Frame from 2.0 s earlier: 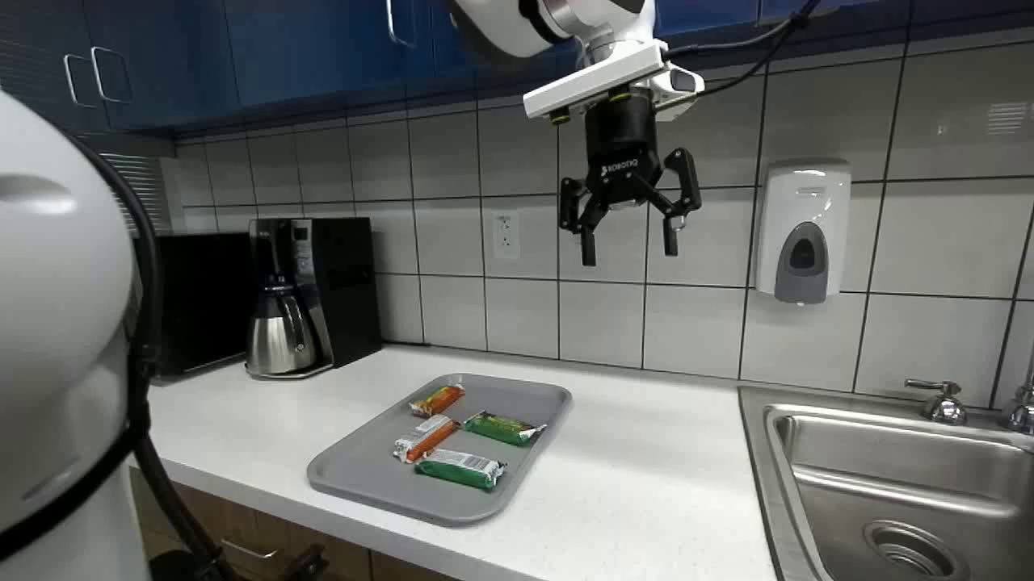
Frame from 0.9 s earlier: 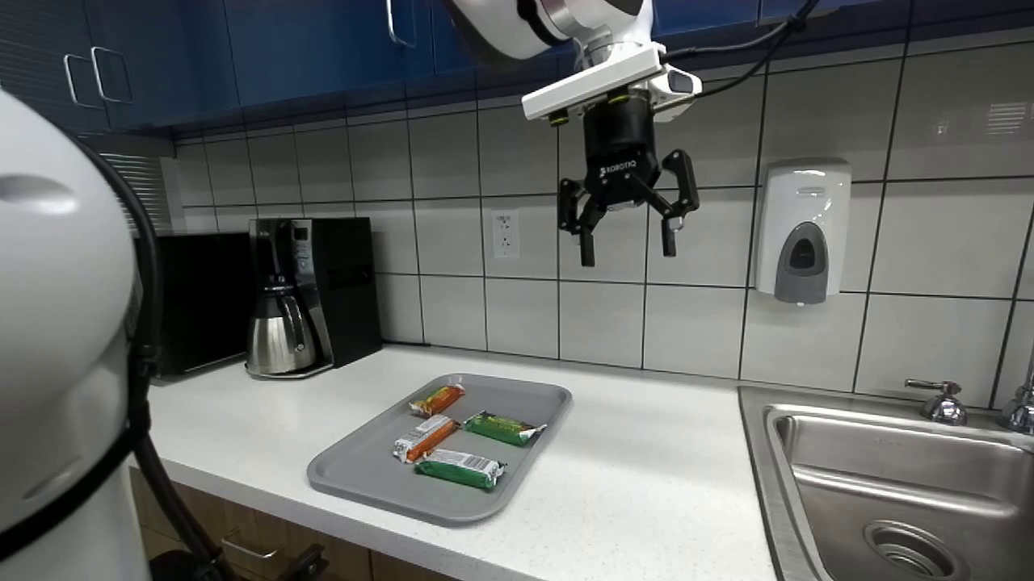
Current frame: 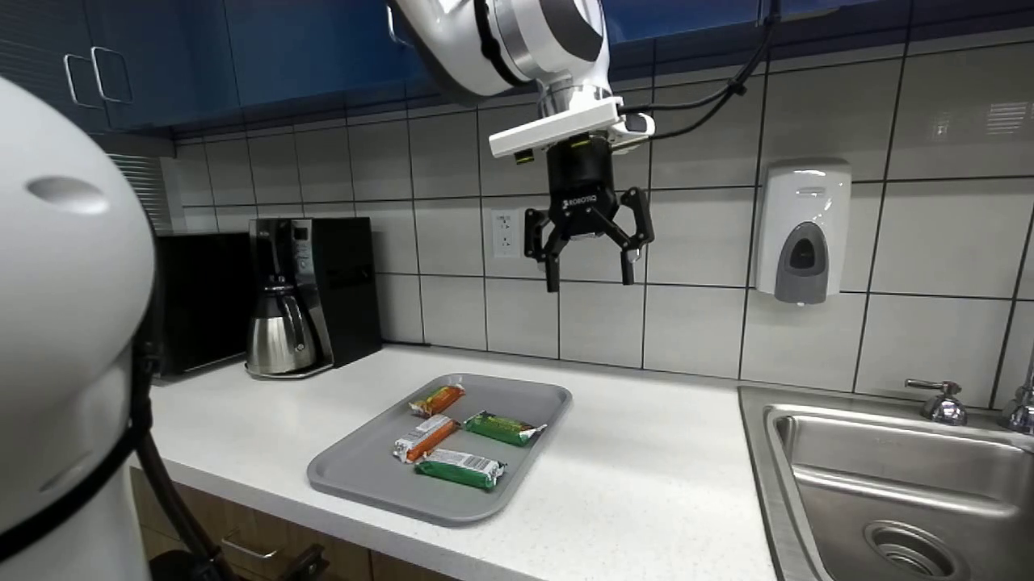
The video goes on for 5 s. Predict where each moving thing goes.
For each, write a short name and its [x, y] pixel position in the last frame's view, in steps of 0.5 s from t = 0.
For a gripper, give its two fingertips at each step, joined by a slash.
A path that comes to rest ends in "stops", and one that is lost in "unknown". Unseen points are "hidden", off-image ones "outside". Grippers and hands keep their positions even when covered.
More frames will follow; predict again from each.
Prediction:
gripper: [629, 286]/[558, 294] [615, 304]/[546, 310] [603, 320]/[534, 324] [583, 334]/[517, 335] [569, 341]/[505, 345] [572, 353]/[512, 360] [569, 357]/[515, 368] [555, 364]/[506, 376] [545, 376]/[499, 389] [538, 381]/[495, 396] [532, 387]/[492, 404]

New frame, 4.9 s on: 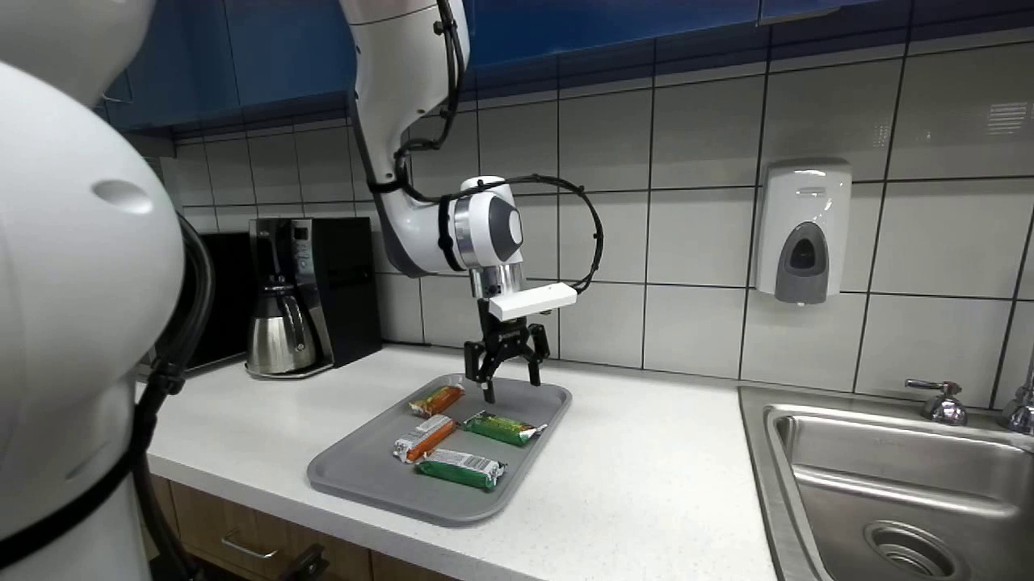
green and yellow snack bar: [502, 428] [502, 428] [502, 428] [502, 428] [504, 429] [510, 425] [519, 415] [532, 401] [560, 394] [594, 396] [631, 403]
gripper: [533, 385]/[493, 402] [528, 392]/[490, 410] [526, 406]/[490, 425] [524, 415]/[488, 434] [521, 423]/[493, 438] [517, 427]/[501, 436] [525, 415]/[509, 424] [537, 402]/[521, 410] [567, 396]/[548, 404] [603, 399]/[582, 406] [640, 405]/[618, 411]

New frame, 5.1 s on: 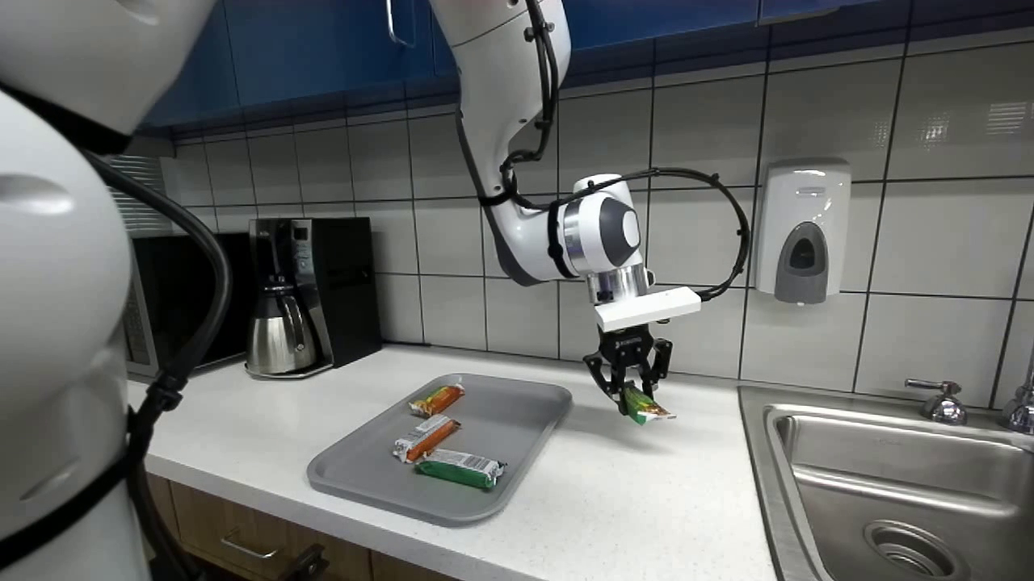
green and yellow snack bar: [641, 405] [654, 420] [655, 428] stops
gripper: [648, 407]/[626, 414] [664, 424]/[641, 430] [672, 427]/[643, 435] [683, 411]/[634, 425] [678, 402]/[630, 415] [659, 388]/[611, 401] [636, 378]/[586, 390] [613, 372]/[560, 384] [582, 375]/[527, 387] [551, 385]/[495, 396] [532, 392]/[476, 404]

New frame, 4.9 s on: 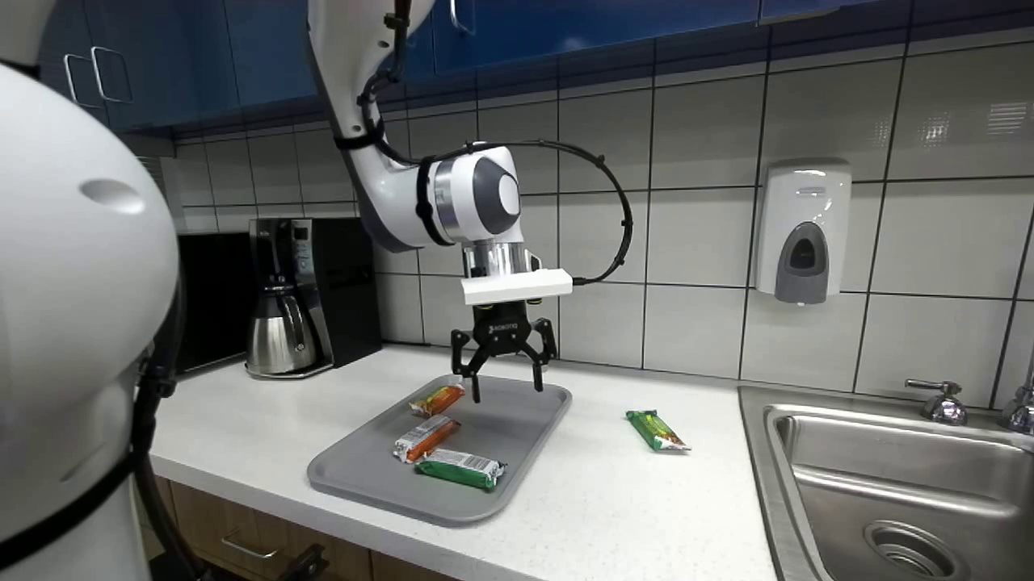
green snack bar with white label: [460, 468] [460, 468] [460, 468] [460, 468] [460, 468] [460, 468] [460, 469] [460, 470] [470, 454] [487, 423] [517, 416]
gripper: [536, 390]/[480, 402] [518, 401]/[463, 415] [503, 416]/[449, 433] [492, 433]/[440, 453] [486, 442]/[437, 465] [482, 452]/[435, 477] [478, 462]/[438, 484] [471, 469]/[451, 480] [482, 452]/[463, 463] [500, 422]/[480, 432] [527, 409]/[507, 418]

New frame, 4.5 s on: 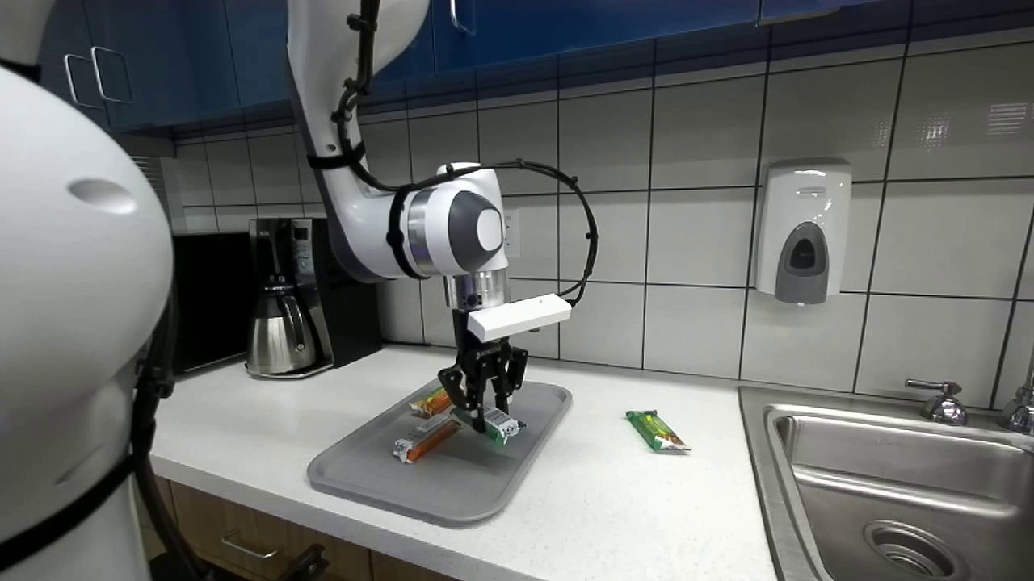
green snack bar with white label: [488, 421] [519, 416] [550, 410] [582, 417] [614, 432] [646, 447] [675, 466] [685, 474] [683, 494] stops
gripper: [501, 420]/[481, 430] [529, 408]/[509, 417] [563, 409]/[541, 418] [594, 419]/[569, 427] [622, 435]/[595, 441] [661, 453]/[633, 458] [691, 472]/[662, 477] [702, 480]/[672, 484] [722, 465]/[658, 474] [718, 445]/[650, 454] [680, 423]/[614, 430]

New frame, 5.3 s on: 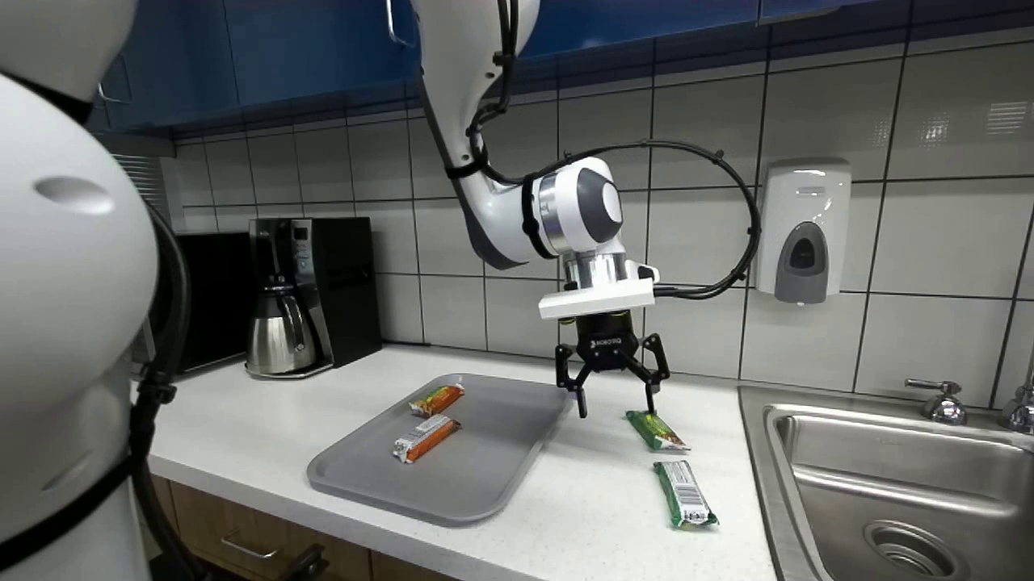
gripper: [650, 413]/[587, 418] [599, 403]/[540, 404] [559, 398]/[505, 397] [523, 391]/[473, 389] [506, 387]/[459, 384] [488, 391]/[442, 387] [476, 401]/[431, 395] [465, 413]/[419, 407] [455, 422]/[410, 417] [453, 430]/[409, 422] [445, 437]/[416, 431]

